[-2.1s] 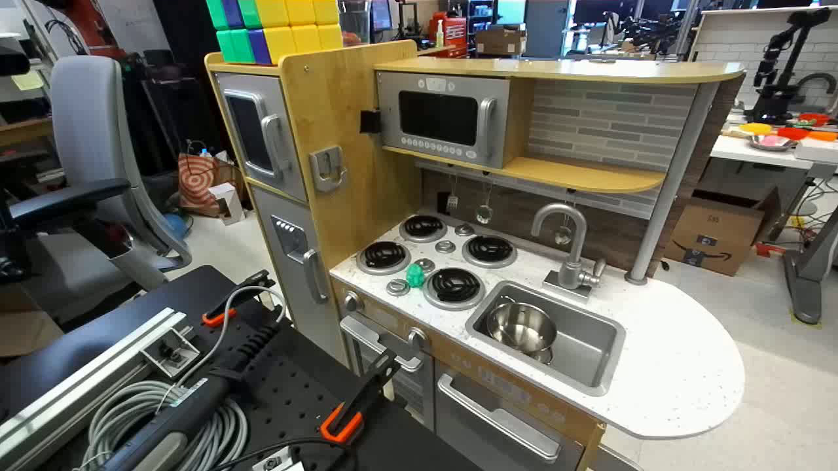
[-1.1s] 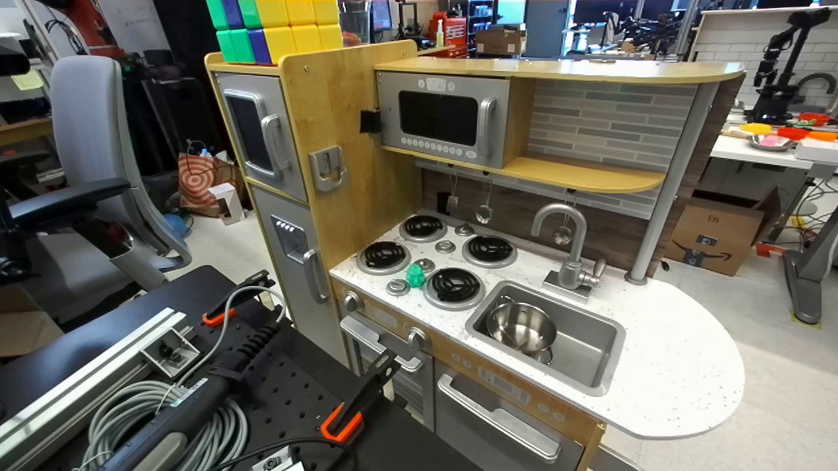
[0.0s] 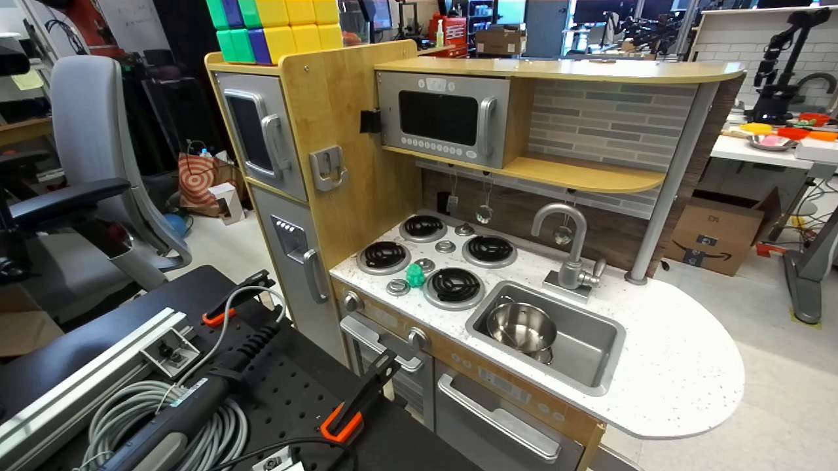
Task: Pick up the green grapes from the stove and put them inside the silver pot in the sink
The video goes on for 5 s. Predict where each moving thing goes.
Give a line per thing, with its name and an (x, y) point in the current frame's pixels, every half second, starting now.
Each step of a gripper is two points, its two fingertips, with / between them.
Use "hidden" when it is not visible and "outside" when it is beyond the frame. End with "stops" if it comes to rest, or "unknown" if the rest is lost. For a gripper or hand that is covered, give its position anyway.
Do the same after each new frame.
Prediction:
gripper: (445, 13)/(376, 19) (431, 127)/(376, 128) (436, 147)/(384, 152) (441, 151)/(390, 156) (431, 186)/(383, 190) (434, 208)/(391, 212) (435, 226)/(394, 229) (435, 226)/(394, 230) (434, 245)/(394, 244) (443, 265)/(404, 271) (440, 267)/(405, 277)

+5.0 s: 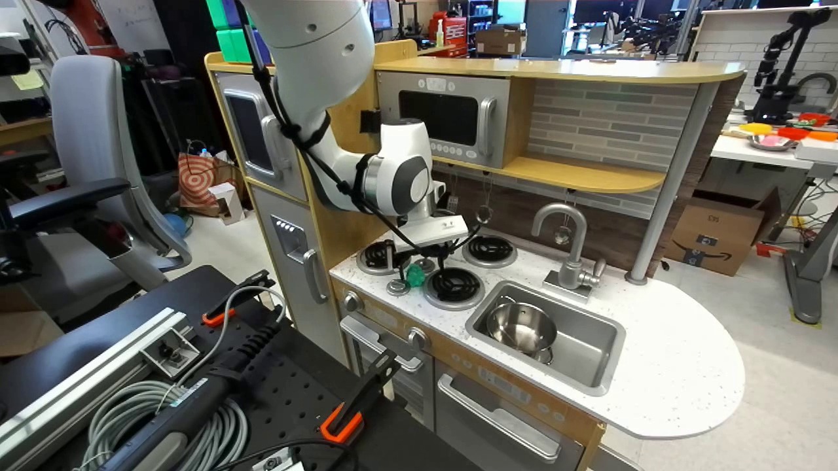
green toy grapes: (415, 275) (423, 268) (432, 262) (468, 271) (482, 279) (515, 290) (506, 307) (505, 318) (510, 329) (516, 332) (522, 335)
gripper: (440, 267)/(405, 277) (439, 268)/(415, 274) (439, 262)/(422, 266) (479, 279)/(461, 280) (491, 288)/(472, 285) (531, 300)/(511, 294) (513, 322)/(493, 315) (517, 330)/(497, 321) (518, 343)/(495, 333) (535, 339)/(492, 321) (516, 297)/(473, 281)

